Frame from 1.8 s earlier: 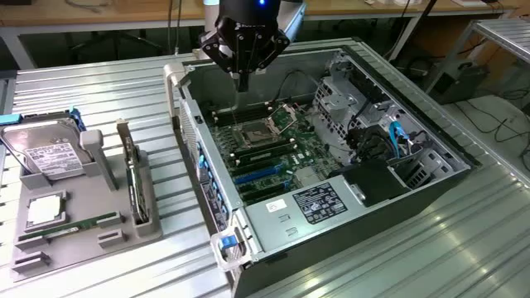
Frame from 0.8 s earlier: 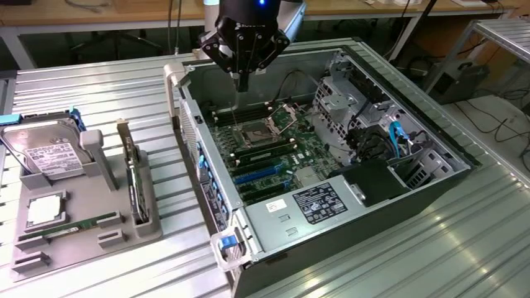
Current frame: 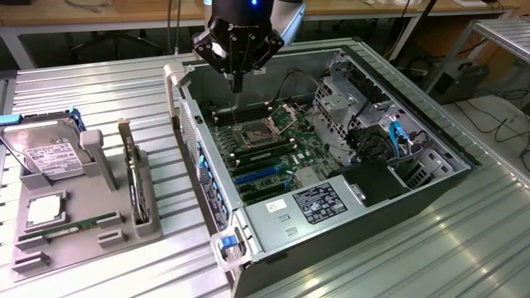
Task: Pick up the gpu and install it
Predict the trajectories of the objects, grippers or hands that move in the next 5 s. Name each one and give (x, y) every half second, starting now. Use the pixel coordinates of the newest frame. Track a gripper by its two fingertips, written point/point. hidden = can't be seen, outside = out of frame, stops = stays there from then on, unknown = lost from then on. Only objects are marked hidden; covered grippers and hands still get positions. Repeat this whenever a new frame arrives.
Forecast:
gripper: (237, 90)/(237, 90) (224, 93)/(224, 93) (209, 97)/(208, 97) (191, 102)/(191, 102) (176, 107)/(176, 107) (161, 111)/(161, 111) (142, 118)/(141, 118) (124, 126)/(124, 126) stops

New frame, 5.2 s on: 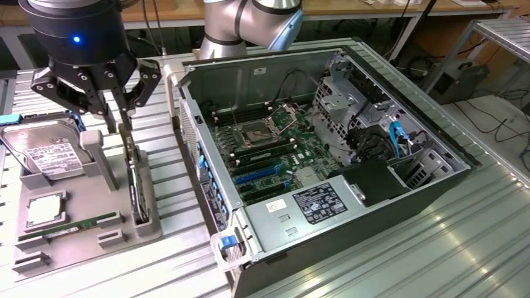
gripper: (125, 128)/(119, 129) (134, 126)/(109, 130) (138, 129)/(108, 134) (138, 131)/(108, 136) (138, 131)/(108, 136) (138, 131)/(109, 136) (139, 134)/(110, 139) (140, 139)/(112, 144) (140, 145)/(112, 150) (139, 151)/(112, 156) (140, 156)/(113, 161)

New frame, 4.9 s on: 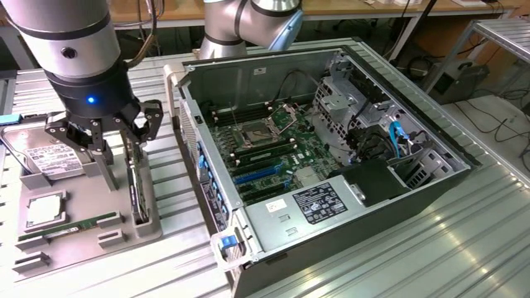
gripper: (140, 155)/(113, 159) (142, 167)/(116, 172) (143, 171)/(118, 176) (144, 174)/(119, 179) (144, 177)/(120, 181) (144, 179)/(120, 183) (145, 180)/(120, 184) (144, 180)/(121, 185) (140, 182)/(126, 184) stops

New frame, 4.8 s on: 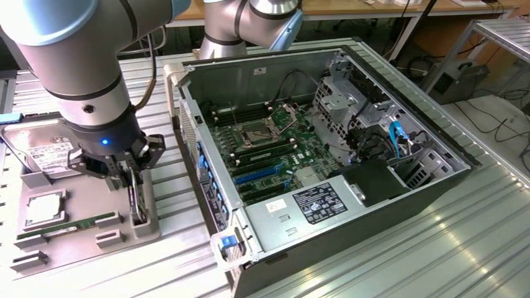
graphics card: (132, 181) (133, 181) (134, 181) (135, 181) (137, 181) (140, 182) (143, 182) (146, 182) (148, 183) (148, 183) (147, 178)
grey parts tray: (83, 205) (83, 205) (83, 205) (84, 205) (86, 205) (88, 206) (92, 207) (95, 207) stops
hard drive in blue caddy: (47, 147) (47, 147) (47, 147) (47, 147) (48, 148) (49, 149) (52, 149) (55, 150) stops
square silver CPU: (43, 209) (43, 209) (43, 209) (43, 209) (45, 211) (47, 212) (50, 212) (52, 213) stops
green RAM stick: (67, 228) (67, 228) (67, 228) (68, 228) (70, 229) (72, 229) (76, 230) (79, 230) stops
gripper: (138, 182)/(127, 184) (138, 182)/(127, 184) (139, 181)/(129, 184) (141, 181)/(131, 184) (144, 181)/(134, 184) (146, 181)/(136, 184) (149, 181)/(139, 184) (152, 182)/(142, 185) stops

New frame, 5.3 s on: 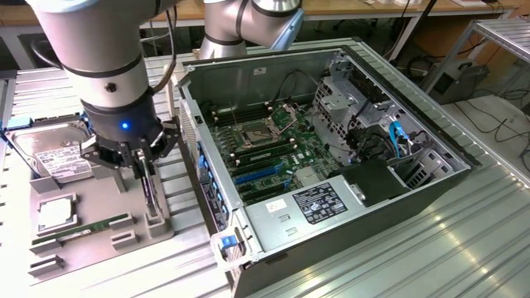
graphics card: (146, 175) (142, 165) (139, 157) (137, 148) (138, 137) (140, 125) (152, 117) (172, 109) (197, 101) (217, 101) (237, 101)
gripper: (152, 175)/(141, 178) (148, 162)/(137, 165) (145, 152)/(134, 155) (143, 143)/(131, 146) (143, 134)/(130, 136) (145, 121)/(132, 124) (156, 107)/(142, 110) (174, 96)/(160, 99) (199, 88)/(186, 91) (224, 85)/(211, 88) (247, 85)/(235, 87)

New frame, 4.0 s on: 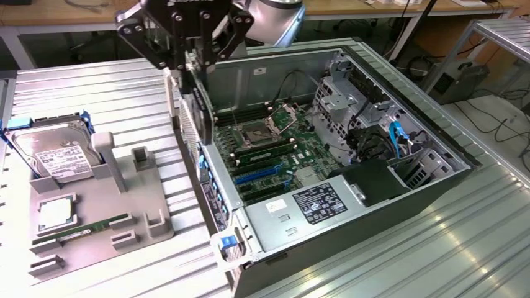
graphics card: (197, 101) (217, 101) (237, 101) (257, 101) (277, 101) (281, 101) (284, 101) (287, 101) (291, 101) stops
gripper: (199, 88)/(186, 91) (224, 85)/(211, 88) (247, 85)/(235, 87) (265, 88)/(254, 90) (280, 90)/(270, 92) (290, 90)/(281, 92) (295, 92)/(286, 94) (295, 92)/(286, 94) (295, 92)/(286, 94) (296, 92)/(287, 94) (299, 93)/(291, 96)

